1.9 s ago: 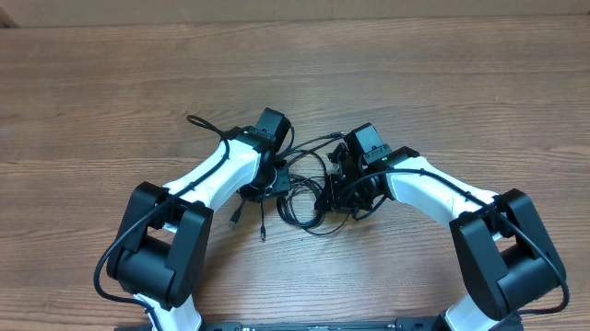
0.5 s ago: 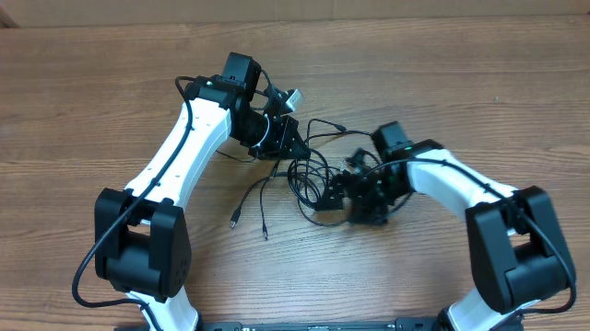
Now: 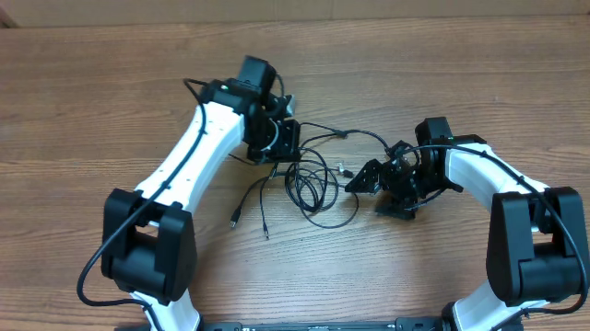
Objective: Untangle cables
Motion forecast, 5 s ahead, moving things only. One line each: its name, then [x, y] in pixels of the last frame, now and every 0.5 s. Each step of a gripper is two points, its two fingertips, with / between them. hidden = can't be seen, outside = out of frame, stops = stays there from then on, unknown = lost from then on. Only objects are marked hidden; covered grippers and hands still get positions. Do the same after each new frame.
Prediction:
robot's left gripper: [300, 158]/[301, 158] [312, 162]/[314, 162] [312, 163]/[314, 163] [307, 162]/[310, 162] [303, 167]/[307, 167] [300, 167]/[304, 167] [292, 164]/[296, 164] [290, 164]/[291, 164] [284, 163]/[284, 163] [282, 163]/[285, 164] [264, 164]/[288, 166]
robot's right gripper: [349, 190]/[376, 208] [358, 172]/[390, 183] [360, 170]/[393, 180] [361, 170]/[393, 181] [361, 170]/[393, 180] [361, 170]/[393, 180] [361, 170]/[393, 180] [368, 163]/[402, 171] [362, 160]/[395, 168] [352, 163]/[378, 173] [352, 187]/[352, 188]

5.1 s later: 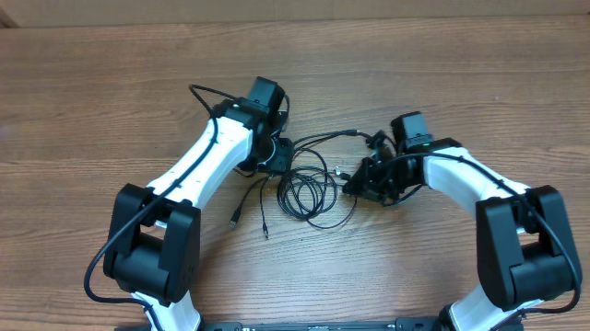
thick black cable: [307, 178] [308, 178] [309, 179] [313, 161] [313, 162] [313, 162] [314, 161] [316, 159] [319, 159] [322, 161] [326, 163]
thin black cable: [308, 191] [309, 191] [310, 194] [313, 175] [313, 176] [313, 176] [314, 175] [316, 172] [319, 172] [322, 173] [325, 175]
robot's left gripper: [265, 166]/[288, 168] [273, 206]/[293, 205] [286, 201]/[286, 201] [299, 161]/[299, 162] [300, 163]/[300, 163] [300, 164]/[300, 164] [297, 162]/[297, 162] [298, 158]/[299, 159] [303, 161]/[303, 161] [311, 165]/[311, 165] [316, 166]/[316, 166]
robot's right gripper: [344, 191]/[346, 192] [329, 198]/[335, 200] [331, 205]/[342, 208] [339, 190]/[370, 199] [310, 180]/[334, 185] [304, 168]/[322, 174] [295, 174]/[313, 178] [309, 172]/[334, 181] [325, 180]/[353, 191] [334, 187]/[363, 197] [340, 189]/[370, 200]

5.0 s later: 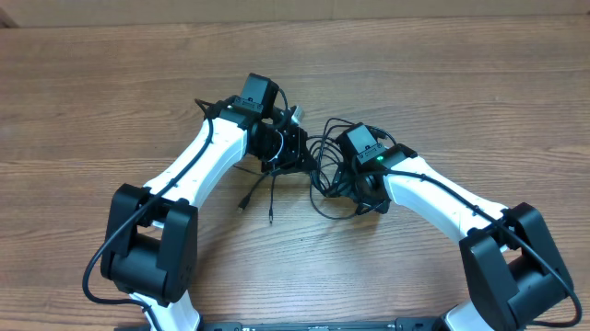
thick black cable: [326, 163] [332, 166] [345, 177] [337, 179] [340, 187] stops
thin black cable: [325, 175] [330, 178] [350, 192] [348, 195] [346, 200] stops
robot's left gripper: [316, 166]/[316, 166] [320, 166]/[320, 166] [299, 161]/[300, 161] [266, 158]/[270, 155] [280, 194]/[301, 186] [304, 219]/[331, 213] [305, 229]/[330, 219] [306, 226]/[324, 218] [302, 220]/[326, 208] [303, 225]/[325, 209] [305, 226]/[316, 217]
robot's right gripper: [340, 189]/[370, 200] [349, 201]/[380, 211] [393, 216]/[427, 228] [381, 205]/[412, 219] [362, 207]/[391, 219] [362, 206]/[392, 218] stops

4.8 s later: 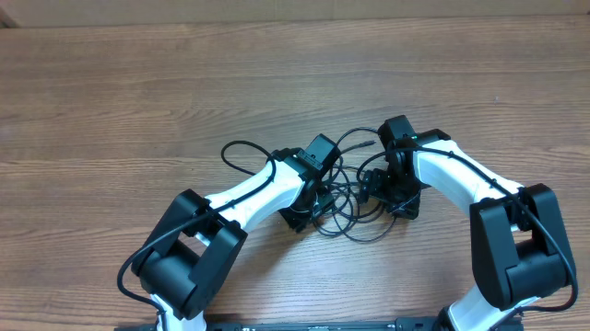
thick black cable: [341, 187] [342, 183] [339, 176] [327, 172] [323, 184] [332, 199] [332, 199] [332, 199] [326, 194] [312, 183] [291, 177]
thin black cable: [346, 200] [347, 198] [344, 193] [332, 190] [327, 199] [332, 208] [332, 208] [332, 208] [327, 205] [315, 198] [301, 191]
robot's left gripper: [304, 225]/[321, 212] [318, 217]/[318, 217] [325, 179]/[325, 179] [278, 153]/[278, 153] [225, 150]/[225, 150] [212, 160]/[213, 160] [252, 195]/[272, 190] [272, 205]/[299, 208] [249, 203]/[280, 206] [206, 189]/[241, 183] [183, 197]/[215, 180]
robot's right gripper: [363, 203]/[394, 214] [363, 204]/[395, 215] [364, 206]/[395, 216] [365, 206]/[395, 217] [400, 220]/[433, 231] [389, 205]/[424, 218] [372, 211]/[408, 228] [376, 211]/[410, 226] [378, 210]/[412, 224] [388, 203]/[421, 216] [393, 190]/[426, 201]

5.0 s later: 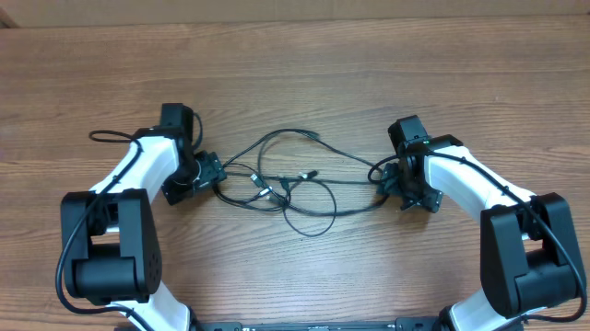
thick black cable: [291, 177] [307, 176] [323, 175] [326, 175] [323, 175] [305, 173] [296, 174] [297, 172] [292, 172] [287, 174] [283, 174]
thin black cable: [301, 191] [317, 189] [334, 186] [337, 186] [335, 186] [313, 182] [298, 180] [297, 179] [291, 180] [284, 182] [281, 182]
robot's left gripper: [183, 197]/[215, 180] [165, 199]/[196, 179] [208, 181]/[243, 169] [246, 183]/[285, 182] [237, 189]/[275, 191] [179, 191]/[217, 178] [169, 197]/[203, 177] [169, 197]/[204, 177] [176, 189]/[210, 174] [186, 183]/[223, 172] [185, 183]/[223, 172]
robot's right gripper: [393, 190]/[426, 201] [431, 175]/[467, 194] [403, 178]/[440, 197] [398, 178]/[436, 196] [398, 178]/[436, 196] [401, 180]/[440, 197] [416, 176]/[455, 192] [406, 160]/[444, 175] [356, 184]/[391, 192] [346, 189]/[370, 191] [326, 193]/[347, 191]

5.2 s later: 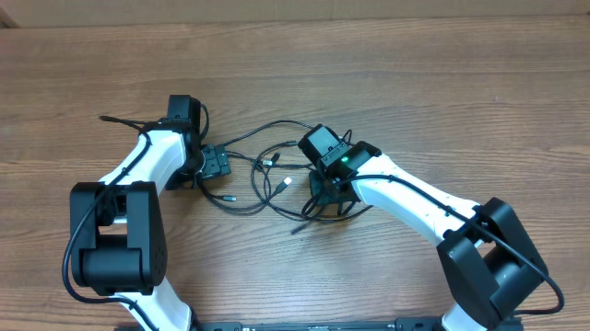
thick black cable: [281, 173] [281, 173] [282, 173] [284, 173] [296, 171] [312, 175] [303, 175] [298, 176] [296, 177] [300, 178] [327, 182]
thin black cable: [281, 182] [281, 182] [282, 182] [283, 182] [305, 178] [308, 177] [298, 180] [294, 181] [292, 181] [294, 182] [314, 184]
robot's left gripper: [185, 183]/[223, 172] [185, 183]/[224, 172] [185, 183]/[224, 172] [185, 183]/[224, 172] [182, 187]/[221, 173] [168, 194]/[204, 175] [174, 188]/[212, 173] [187, 180]/[226, 170] [187, 180]/[226, 170] [208, 174]/[212, 173] [261, 166]/[261, 165]
robot's right gripper: [321, 193]/[341, 190] [328, 202]/[347, 199] [324, 193]/[342, 189] [328, 196]/[350, 192] [382, 186]/[406, 190] [424, 175]/[453, 189] [371, 170]/[405, 177] [346, 192]/[384, 188] [352, 202]/[389, 198] [320, 193]/[339, 191] [308, 205]/[332, 199]

